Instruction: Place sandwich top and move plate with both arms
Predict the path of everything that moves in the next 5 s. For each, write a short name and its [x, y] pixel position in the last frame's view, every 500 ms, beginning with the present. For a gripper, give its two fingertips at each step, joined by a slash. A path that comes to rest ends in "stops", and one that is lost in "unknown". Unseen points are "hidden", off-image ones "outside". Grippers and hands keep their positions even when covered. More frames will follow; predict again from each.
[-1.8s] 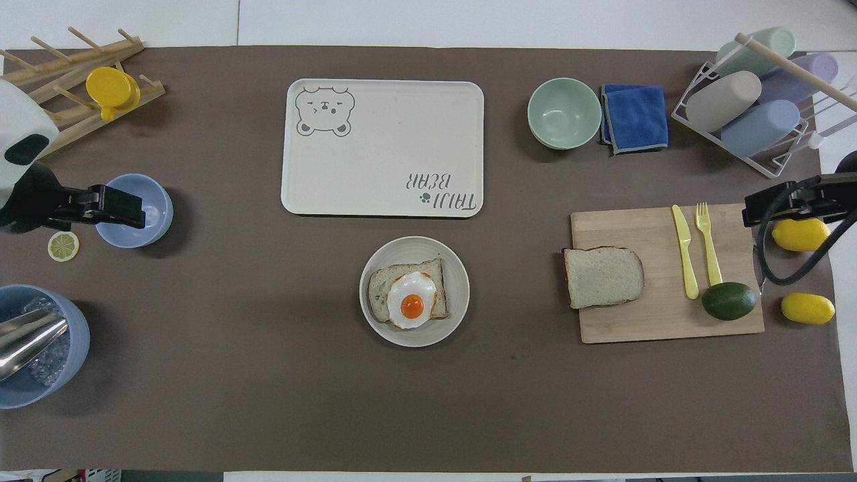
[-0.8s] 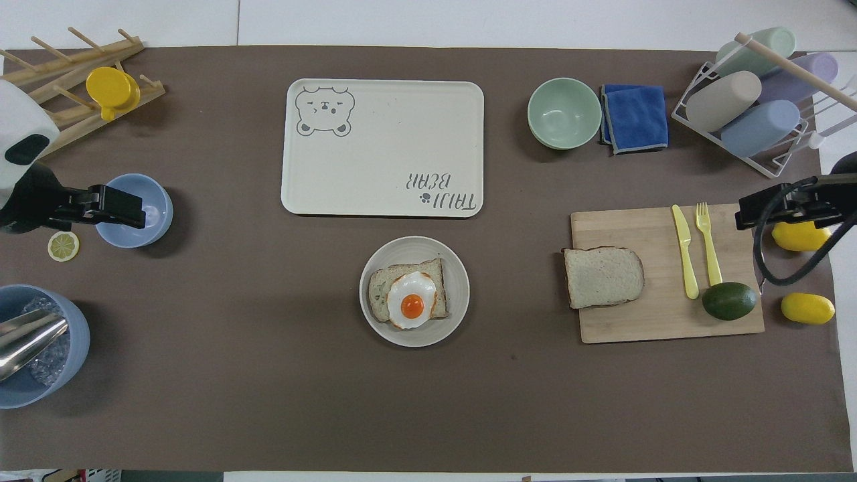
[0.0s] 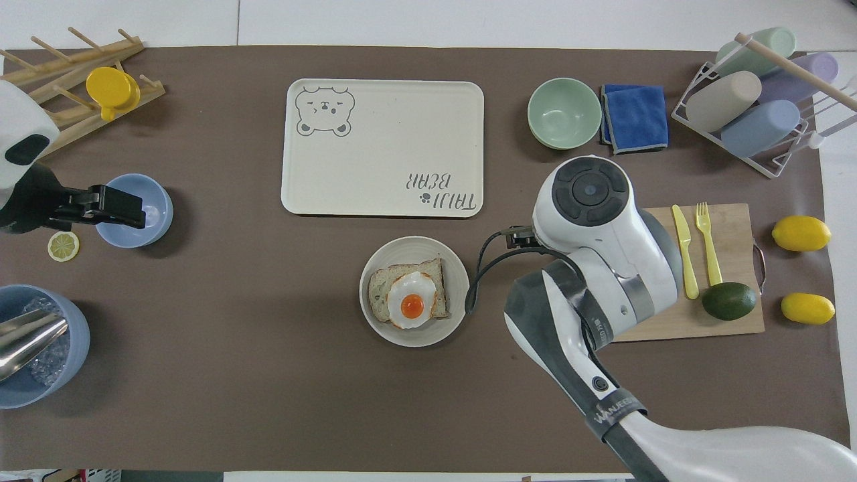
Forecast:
plain bread slice: hidden hidden [604, 277] [599, 276] [531, 267] [431, 266] [413, 281] hidden [412, 285] stops
robot's left gripper: [138, 218]/[67, 222] [138, 218]/[67, 222] [138, 218]/[67, 222] [138, 218]/[68, 222] [138, 218]/[68, 222] [138, 218]/[68, 222] [138, 218]/[68, 222] [138, 218]/[68, 221] [205, 231]/[142, 235] [324, 273]/[273, 276] [354, 288]/[308, 290]
robot's right gripper: [578, 236]/[526, 242] [581, 255]/[533, 262] [594, 269]/[553, 274] [575, 281]/[564, 283] [509, 270]/[505, 271] [412, 270]/[408, 270] [382, 303]/[375, 303] [402, 273]/[353, 279] [556, 193]/[489, 193] [742, 191]/[666, 197] [780, 232]/[703, 240]

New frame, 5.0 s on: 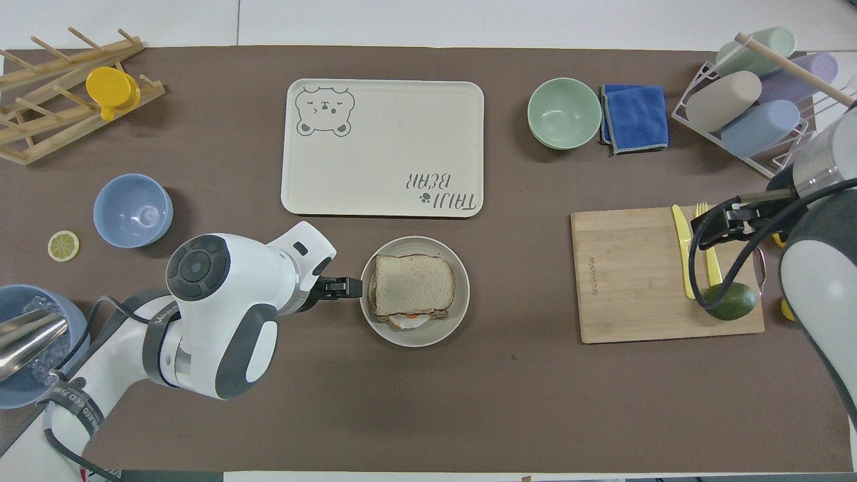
plain bread slice: [412, 285] [412, 285] [412, 285] [414, 285] [415, 285] [416, 284] [412, 254] [402, 172] [385, 131] [378, 126] [378, 126]
round white plate: [415, 291] [415, 291] [415, 291] [415, 291] [415, 291] [415, 290] [409, 265] [400, 187] [384, 146] [378, 142] [378, 143]
bread slice with egg topping: [408, 291] [408, 291] [408, 291] [410, 291] [411, 291] [412, 290] [407, 265] [396, 188] [381, 148] stops
fried egg: [411, 300] [411, 300] [411, 300] [412, 300] [413, 300] [414, 300] [409, 276] [400, 199] [385, 158] stops
robot's left gripper: [354, 288]/[308, 290] [365, 289]/[326, 292] [369, 288]/[337, 291] [370, 289]/[346, 291] [368, 291]/[357, 292] [369, 292]/[366, 292] [362, 273]/[360, 273] [341, 182]/[338, 183] [327, 145]/[325, 146] [331, 143]/[314, 149] [249, 117]/[201, 133]
robot's right gripper: [779, 232]/[703, 240] [803, 219]/[725, 224] [827, 222]/[748, 224] [835, 222]/[758, 221] stops

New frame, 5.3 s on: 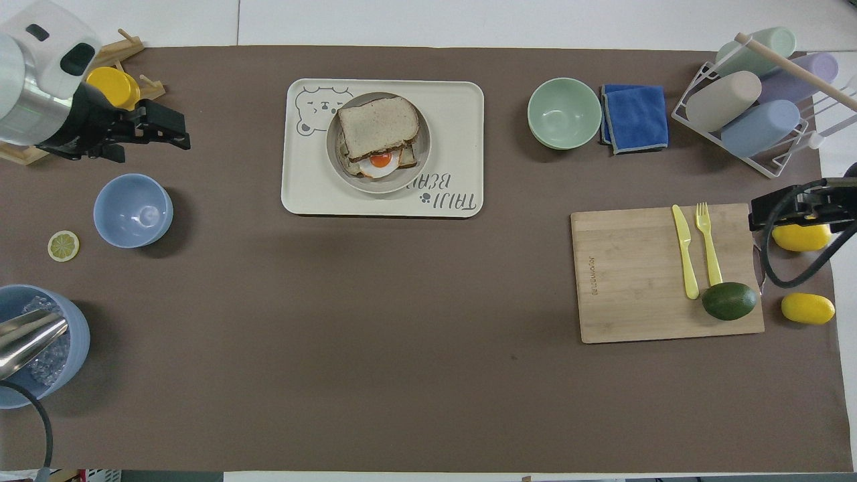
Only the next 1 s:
robot's left gripper: [184, 138]/[123, 151] [121, 214]/[46, 226] [135, 238]/[64, 247]

